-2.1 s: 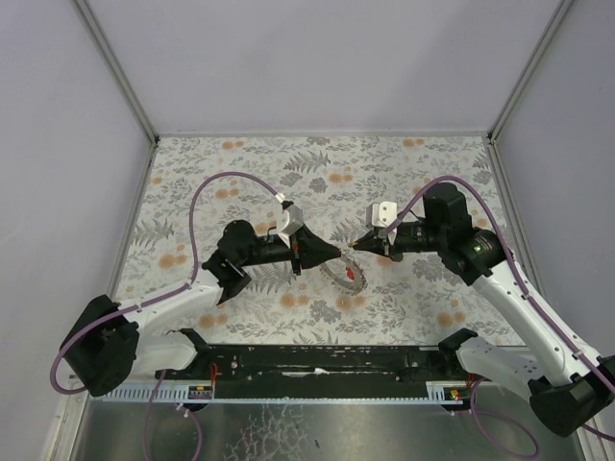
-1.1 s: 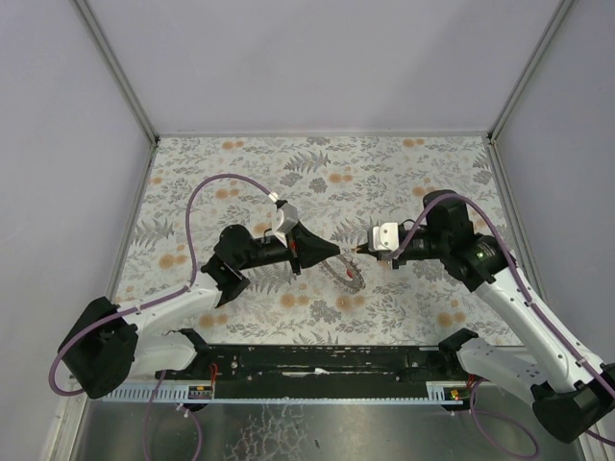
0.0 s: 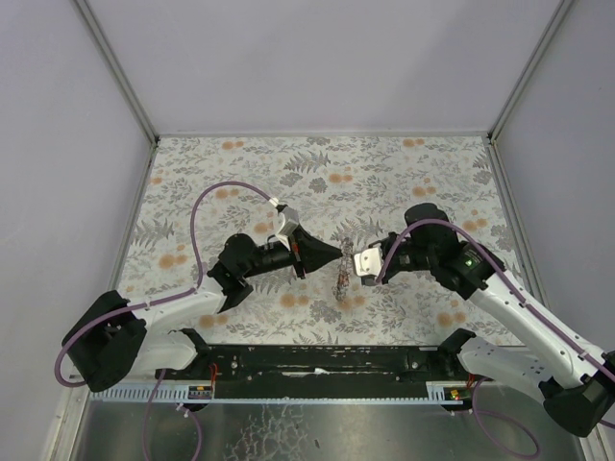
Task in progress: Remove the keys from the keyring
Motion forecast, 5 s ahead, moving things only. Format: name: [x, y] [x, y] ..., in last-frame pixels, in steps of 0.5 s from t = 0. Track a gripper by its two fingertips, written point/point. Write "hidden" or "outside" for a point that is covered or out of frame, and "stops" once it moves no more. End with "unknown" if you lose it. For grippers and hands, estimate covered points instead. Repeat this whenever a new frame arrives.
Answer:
large metal keyring disc: [344, 269] [336, 279] [337, 267] [338, 262] [334, 263] [329, 267] [324, 272] [329, 275] [329, 277] [324, 279] [324, 279]
key with red tag: [344, 274] [337, 283] hidden hidden hidden hidden hidden hidden hidden [313, 271] [313, 271]
robot's left gripper: [342, 249]/[342, 249] [340, 252]/[340, 253] [337, 252]/[337, 252] [333, 245]/[334, 245] [334, 243]/[335, 243] [334, 242]/[334, 242] [329, 239]/[330, 239] [320, 236]/[321, 236] [314, 228]/[314, 228] [314, 220]/[314, 220] [283, 218]/[300, 218]
robot's right gripper: [355, 255]/[355, 255] [356, 263]/[356, 263] [350, 267]/[350, 267] [348, 260]/[348, 260] [346, 262]/[346, 262] [349, 261]/[349, 261] [340, 259]/[340, 259] [333, 255]/[333, 255] [327, 273]/[327, 273] [335, 264]/[335, 264] [348, 240]/[348, 240]

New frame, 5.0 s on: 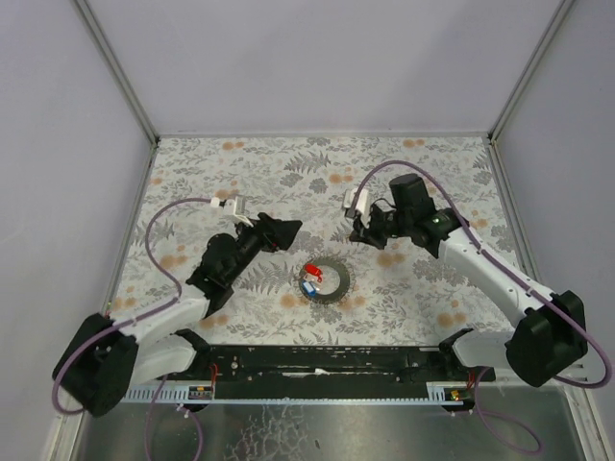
large metal keyring disc: [324, 279] [324, 279] [324, 279] [324, 279] [324, 279] [324, 279] [324, 279] [324, 279] [325, 278] [320, 259] [324, 252]
key with red tag: [313, 271] [313, 271] [313, 271] [313, 271] [313, 271] [313, 271] [313, 271] [313, 271] [314, 268] [315, 253] [323, 246]
robot's left gripper: [281, 218]/[299, 218] [269, 233]/[291, 228] [268, 242]/[289, 237] [267, 246]/[288, 241] [276, 252]/[294, 248] [281, 267]/[293, 264] [287, 261]/[295, 260] [295, 263]/[301, 262] [300, 261]/[301, 261] [307, 238]/[307, 238] [318, 231]/[319, 231]
robot's right gripper: [350, 237]/[350, 237] [379, 211]/[379, 211] [373, 212]/[373, 212] [364, 210]/[379, 198] [346, 236]/[352, 215] [331, 264]/[332, 243] [333, 264]/[333, 245] [334, 264]/[334, 246] [334, 264]/[335, 246] [334, 264]/[335, 246] [335, 247]/[333, 231]

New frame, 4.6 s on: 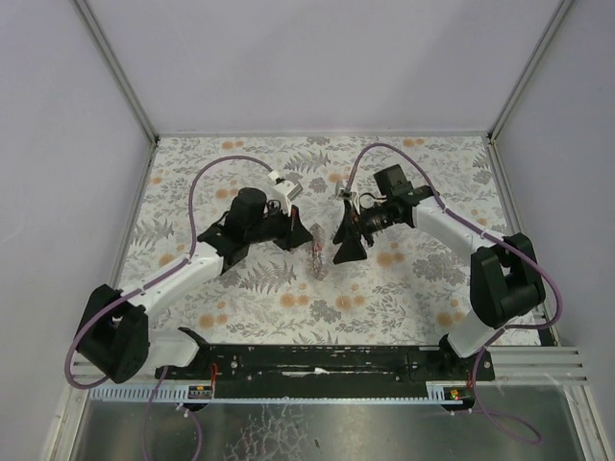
large metal keyring disc: [318, 252] [327, 252] [317, 255] [313, 261] [319, 270] [320, 282] [320, 290] stops
key with red tag: [315, 248] [326, 246] [324, 252] [323, 257] [323, 259] [326, 270] [327, 279] stops
key with blue tag: hidden hidden hidden hidden [320, 276] [325, 283] hidden [323, 295] [323, 293] stops
robot's left gripper: [312, 235]/[312, 235] [319, 228]/[319, 228] [321, 229]/[321, 230] [321, 236]/[321, 237] [319, 248]/[319, 248] [325, 260]/[325, 261] [327, 265]/[327, 266] [326, 266]/[326, 267] [325, 263]/[325, 264] [325, 261]/[325, 261] [323, 257]/[323, 258]
robot's right gripper: [334, 261]/[334, 243] [335, 247]/[332, 231] [337, 246]/[335, 234] [332, 247]/[332, 242] [334, 258]/[331, 245] [341, 264]/[332, 236] [336, 274]/[326, 253] [333, 272]/[328, 261] [329, 274]/[325, 266] [325, 267]/[324, 264] [326, 268]/[325, 267]

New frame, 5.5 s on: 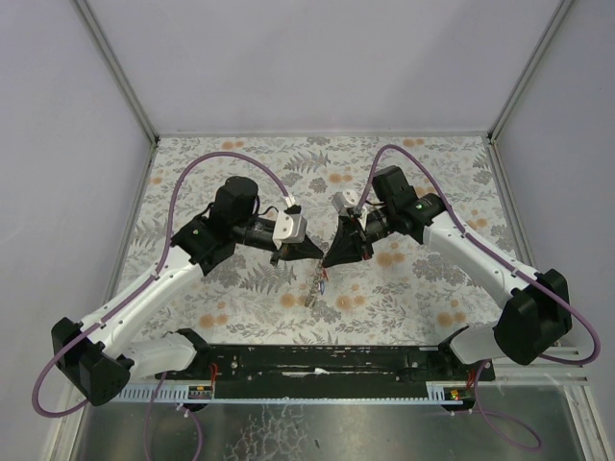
large metal keyring disc: [316, 284] [316, 285] [318, 283] [323, 279] [325, 276] [323, 270] stops
key with red tag: [324, 275] [323, 276] [322, 271] [317, 264] [315, 264] [321, 257] [323, 252] [323, 248] [322, 244] stops
robot's left gripper: [324, 256]/[324, 256] [323, 259]/[323, 260] [321, 256]/[321, 257] [318, 258]/[318, 259] [311, 263]/[312, 274] [312, 251]/[317, 263] [319, 253]/[321, 259] [319, 248]/[321, 253] [318, 249]/[321, 253] [321, 254]/[322, 259] [314, 249]/[319, 257]
robot's right gripper: [323, 265]/[323, 264] [324, 267]/[324, 267] [325, 264]/[325, 264] [323, 263]/[323, 263] [323, 257]/[323, 257] [324, 253]/[324, 253] [324, 251]/[324, 251] [325, 249]/[325, 249] stops

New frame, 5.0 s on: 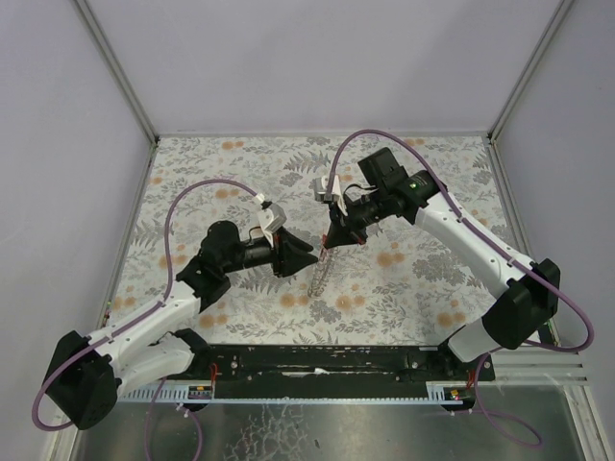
large metal keyring disc: [321, 271] [319, 271] [319, 273] [318, 274] [318, 275] [318, 275] [310, 275] [314, 283] [321, 294] [319, 293] [314, 289]
key with red tag: [325, 241] [324, 239] [323, 241] [322, 242] [321, 243] [319, 245] [311, 257] [302, 268] [294, 278] stops
robot's left gripper: [315, 248]/[319, 257] [320, 243]/[323, 249] [323, 242]/[324, 246] [320, 247]/[321, 251] [322, 249]/[322, 252] [322, 250]/[322, 251] [313, 248]/[313, 249] [312, 256]/[312, 257] [280, 253]/[287, 256] [267, 254]/[276, 254] [265, 254]/[274, 253]
robot's right gripper: [325, 246]/[325, 246] [324, 244]/[324, 244] [324, 247]/[324, 247] [324, 248]/[324, 248] [324, 249]/[324, 249] [323, 249]/[323, 249] [327, 263]/[321, 243] [328, 270]/[314, 240] [329, 288]/[320, 265] [311, 278]/[305, 263] [306, 278]/[303, 271]

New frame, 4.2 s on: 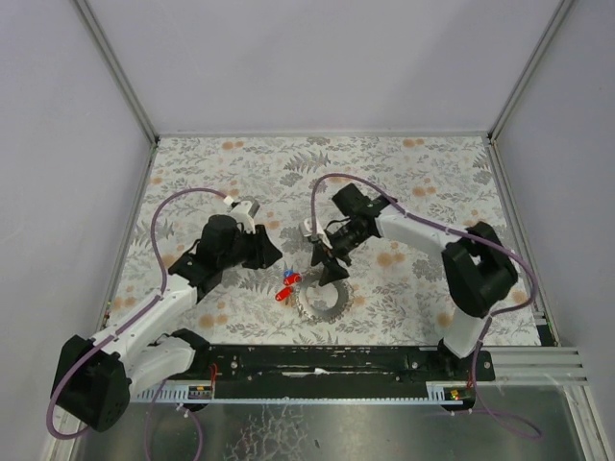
large metal keyring disc: [323, 296] [317, 292] [312, 288] [306, 284] [304, 279] [304, 272] [305, 265] [305, 258] stops
key with red tag: [292, 279] [293, 278] [293, 277] [294, 275] [296, 271] [300, 264] [304, 258] [308, 251] [310, 246] [310, 243] [309, 241]
robot's left gripper: [274, 252]/[282, 253] [265, 255]/[275, 254] [264, 256]/[274, 255] [269, 256]/[278, 255] [281, 258]/[290, 257] [287, 259]/[293, 258] [297, 255]/[308, 263] [303, 255]/[314, 258] [304, 251]/[310, 253] [299, 256]/[307, 259] [303, 257]/[305, 258]
robot's right gripper: [320, 285]/[312, 266] [307, 275]/[302, 262] [306, 278]/[304, 274] [305, 269]/[305, 269] [301, 246]/[301, 246] [301, 243]/[301, 243] [302, 243]/[302, 243] [302, 240]/[302, 240] [303, 238]/[303, 238] stops

